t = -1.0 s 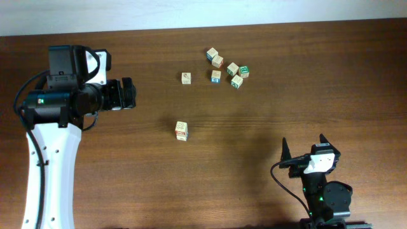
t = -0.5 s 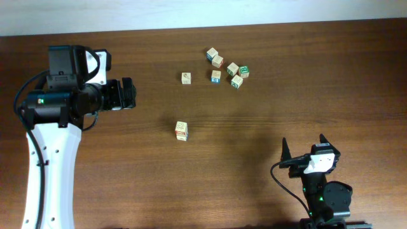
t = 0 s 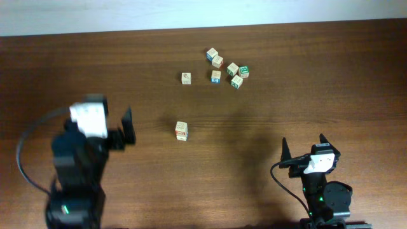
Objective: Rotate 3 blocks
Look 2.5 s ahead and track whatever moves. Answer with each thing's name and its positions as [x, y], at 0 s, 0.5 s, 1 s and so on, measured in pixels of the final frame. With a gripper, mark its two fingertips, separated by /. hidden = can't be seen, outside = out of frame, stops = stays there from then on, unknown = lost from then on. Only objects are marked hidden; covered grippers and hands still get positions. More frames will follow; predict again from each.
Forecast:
robot's left gripper: [90, 109]/[129, 109] [105, 145]/[139, 145] stops

